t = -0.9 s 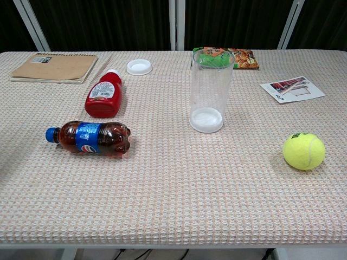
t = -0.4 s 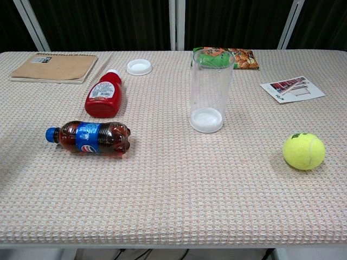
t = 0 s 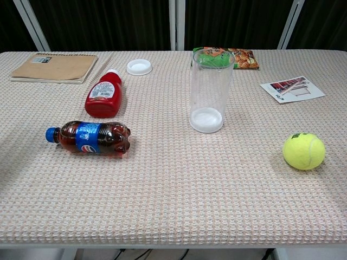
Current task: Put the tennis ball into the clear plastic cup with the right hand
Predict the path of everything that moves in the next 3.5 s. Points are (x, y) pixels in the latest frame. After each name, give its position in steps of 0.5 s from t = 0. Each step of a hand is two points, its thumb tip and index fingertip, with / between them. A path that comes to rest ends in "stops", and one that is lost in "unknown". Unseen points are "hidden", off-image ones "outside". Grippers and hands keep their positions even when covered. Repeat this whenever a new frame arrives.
yellow tennis ball: (304, 151) (304, 151) (305, 149) (304, 68) (241, 22) (216, 42) (213, 65) (208, 112)
right robot hand: outside (331, 177)/(290, 122) (301, 170)/(281, 146) (292, 92)/(275, 63) (230, 45)/(221, 10) (209, 63)/(192, 27) (226, 63)/(203, 13) (280, 42)/(274, 0)

